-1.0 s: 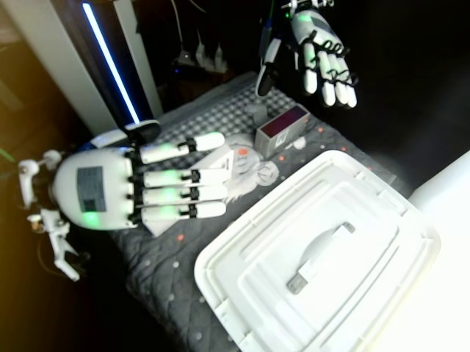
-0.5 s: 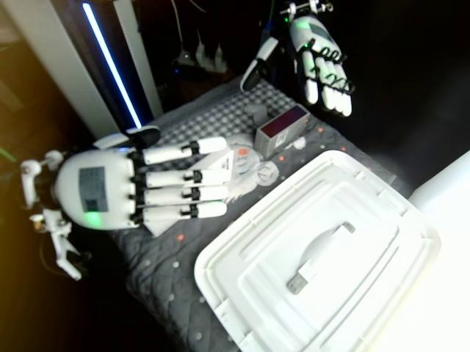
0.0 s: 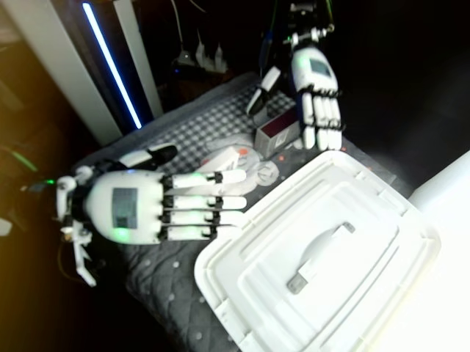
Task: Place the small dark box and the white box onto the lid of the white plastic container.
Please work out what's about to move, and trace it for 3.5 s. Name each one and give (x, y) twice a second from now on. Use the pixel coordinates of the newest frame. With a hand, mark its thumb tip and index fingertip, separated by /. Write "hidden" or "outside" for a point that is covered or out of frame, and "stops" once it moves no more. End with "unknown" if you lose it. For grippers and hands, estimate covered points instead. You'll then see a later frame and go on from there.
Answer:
small dark box: (282, 131) (284, 131) (286, 131) (289, 131) (302, 122) (316, 112) (318, 170) (325, 188)
white box: (189, 190) (189, 185) (188, 180) (187, 175) (199, 172) (211, 169) (241, 207) (274, 256)
white plastic container with lid: (318, 262) (312, 254) (307, 247) (301, 239) stops
left robot hand: (175, 150)/(245, 175) (170, 158)/(232, 175) (165, 165)/(219, 175) (160, 172)/(206, 175) (167, 164)/(219, 166) (173, 156)/(231, 157) (222, 182)/(277, 192) (232, 189)/(317, 186)
right robot hand: (250, 113)/(309, 147) (258, 117)/(305, 146) (266, 121)/(300, 145) (274, 125)/(296, 144) (286, 114)/(316, 130) (298, 103)/(336, 116) (304, 152)/(348, 182) (298, 161)/(371, 197)

